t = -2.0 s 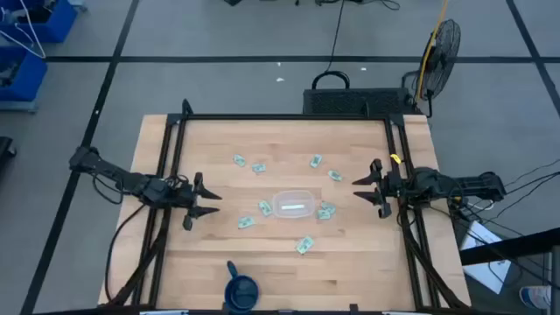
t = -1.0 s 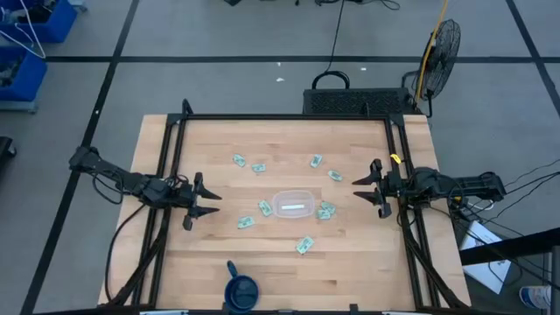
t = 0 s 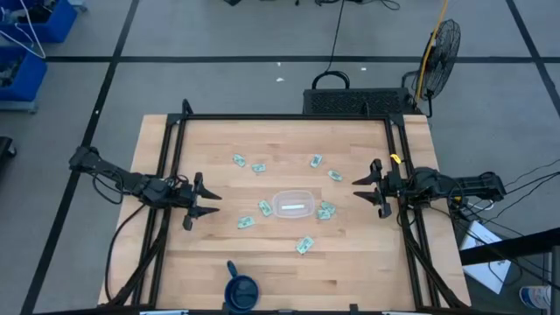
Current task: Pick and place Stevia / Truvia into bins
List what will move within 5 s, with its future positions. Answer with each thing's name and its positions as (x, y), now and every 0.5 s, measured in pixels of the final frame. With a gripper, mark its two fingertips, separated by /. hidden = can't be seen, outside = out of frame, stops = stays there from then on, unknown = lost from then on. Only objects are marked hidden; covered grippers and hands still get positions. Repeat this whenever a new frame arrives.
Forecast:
robot's left gripper: (222, 200)/(219, 210) (222, 200)/(219, 210) (222, 199)/(220, 210) (222, 194)/(221, 205) (221, 192)/(220, 203) (220, 191)/(219, 202) (214, 165)/(217, 174) (199, 135)/(205, 143) (208, 130)/(216, 136) (214, 128)/(221, 135) (215, 131)/(222, 139)
robot's right gripper: (354, 192)/(353, 184) (354, 192)/(353, 184) (354, 192)/(353, 184) (354, 192)/(353, 184) (354, 192)/(353, 184) (354, 192)/(353, 184) (354, 192)/(353, 184) (361, 186)/(361, 177) (351, 159)/(354, 152) (330, 168)/(333, 161) (330, 171)/(333, 166)

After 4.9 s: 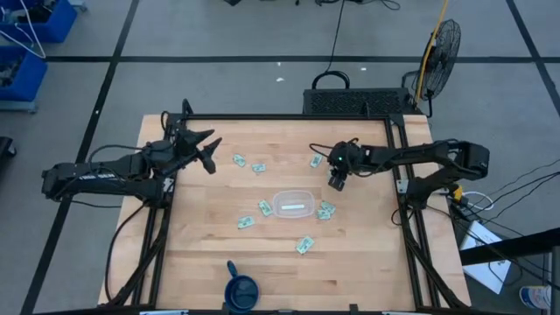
green sweetener packet: (335, 176) (335, 176) (303, 185) hidden (289, 204) stops
green sweetener packet: (239, 160) (239, 160) (239, 160) (239, 160) (239, 160) (239, 160) hidden (260, 176) (277, 195) (279, 205) (279, 207)
robot's left gripper: (214, 130)/(221, 138) (214, 132)/(221, 140) (215, 132)/(221, 140) (217, 138)/(223, 145) (222, 150)/(228, 156) (226, 151)/(233, 154) (233, 156)/(237, 159) (256, 169)/(256, 169) (282, 190)/(283, 192) (280, 197)/(281, 201) (276, 172)/(278, 180)
robot's right gripper: (330, 170)/(333, 164) (329, 168)/(329, 167) (297, 181)/(297, 181) (286, 200)/(286, 197) (286, 182)/(286, 175) (294, 156)/(295, 149) (294, 156)/(295, 149) (300, 155)/(302, 148) (311, 147)/(314, 141) (315, 155)/(318, 149) (315, 157)/(319, 150)

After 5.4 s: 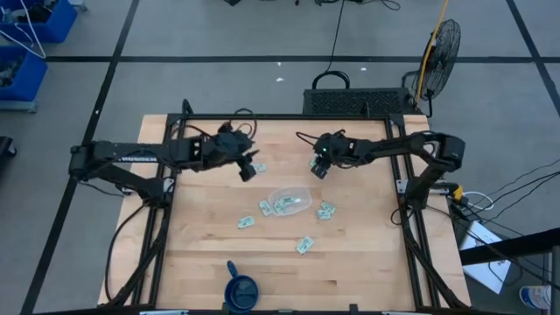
green sweetener packet: (316, 161) (315, 162) (305, 176) (300, 187) (299, 193) (297, 194) stops
green sweetener packet: (259, 167) (259, 167) (259, 167) (259, 167) (259, 167) (259, 167) (260, 167) (270, 183) (280, 197) (285, 202) (286, 205)
robot's left gripper: (254, 142)/(258, 150) (251, 141)/(255, 149) (250, 139)/(254, 146) (247, 139)/(251, 147) (244, 142)/(248, 149) (250, 159)/(254, 165) (254, 164)/(257, 169) (268, 177)/(268, 177) (288, 201)/(288, 201) (287, 201)/(288, 203) (283, 193)/(283, 196)
robot's right gripper: (316, 157)/(320, 151) (317, 159)/(319, 156) (311, 164)/(311, 164) (299, 188)/(299, 188) (300, 188)/(301, 184) (299, 188)/(299, 183) (295, 185)/(295, 180) (295, 178)/(295, 173) (295, 169)/(296, 164) (301, 159)/(302, 154) (317, 190)/(317, 185)

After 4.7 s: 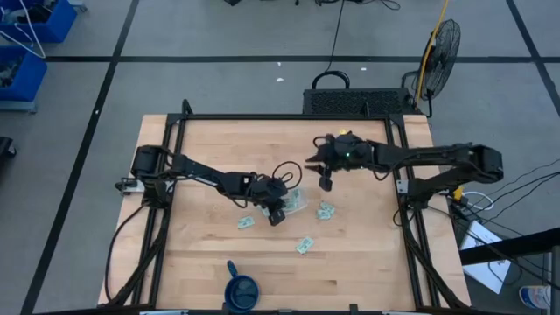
green sweetener packet: (328, 207) (328, 207) (328, 207) (327, 207) (325, 205) (310, 203) (294, 203) (289, 202) stops
green sweetener packet: (324, 214) (324, 214) (324, 214) (322, 216) (321, 217) (321, 217) (321, 217) (321, 217) hidden (321, 217) (306, 204)
robot's left gripper: (284, 202)/(285, 205) (274, 175)/(274, 178) (254, 147)/(255, 152) (252, 140)/(255, 147) (252, 140)/(254, 146) (252, 133)/(255, 140) (250, 135)/(253, 142) (245, 142)/(248, 149) stops
robot's right gripper: (305, 165)/(306, 160) (325, 197)/(327, 192) (330, 207)/(332, 203) (328, 206)/(329, 202) (332, 208)/(332, 207) (305, 193)/(305, 192) (292, 201)/(292, 199) (314, 209)/(313, 204) (321, 221)/(320, 215) (323, 216)/(323, 214) (304, 203)/(304, 203)

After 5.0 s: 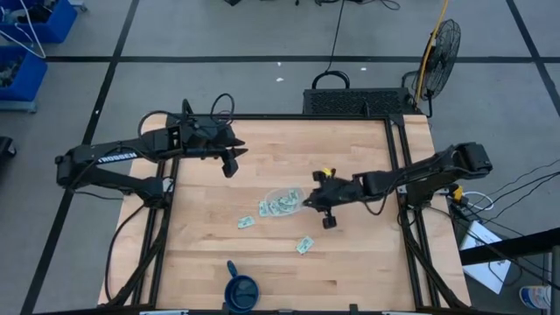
green sweetener packet: (306, 204) (294, 204) stops
green sweetener packet: (246, 222) (246, 222) (246, 222) (246, 222) (246, 222) (246, 222) (245, 219) (244, 216) (254, 210) (270, 203) (279, 198)
robot's left gripper: (244, 142)/(246, 149) (237, 136)/(240, 142) (230, 141)/(233, 148) (224, 191)/(224, 197) (233, 210)/(233, 216) (242, 219)/(241, 226) (246, 220)/(245, 227) (240, 216)/(239, 222) (253, 211)/(253, 212) (274, 196)/(273, 199) (282, 191)/(281, 195)
robot's right gripper: (304, 203)/(304, 203) (293, 201)/(292, 200) (294, 203)/(292, 196) (287, 191)/(286, 182) (285, 191)/(284, 181) (286, 191)/(283, 181) (286, 191)/(284, 181) (286, 191)/(284, 182) (286, 191)/(284, 181) (296, 199)/(294, 190) (311, 239)/(305, 231)

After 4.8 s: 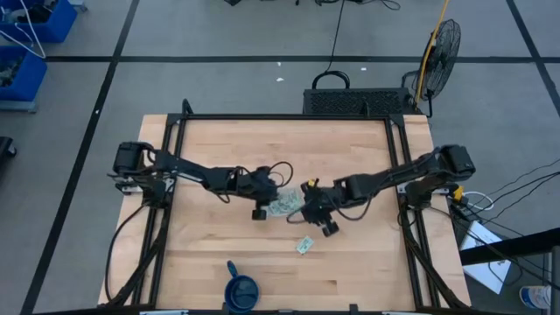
green sweetener packet: (304, 245) (304, 245) (304, 244) (300, 235) (287, 204) stops
robot's left gripper: (278, 195)/(277, 198) (278, 180)/(278, 186) (264, 160)/(264, 166) (249, 152)/(250, 158) (246, 148)/(247, 154) (240, 152)/(241, 157) (236, 187)/(235, 192) (248, 198)/(248, 203) (257, 197)/(256, 205) (260, 205)/(258, 214) (263, 208)/(262, 216)
robot's right gripper: (306, 217)/(302, 209) (309, 248)/(304, 240) (305, 248)/(301, 240) (300, 241)/(300, 240) (288, 197)/(288, 196) (284, 202)/(283, 195) (279, 198)/(276, 188) (278, 190)/(276, 179) (276, 182)/(275, 172) stops

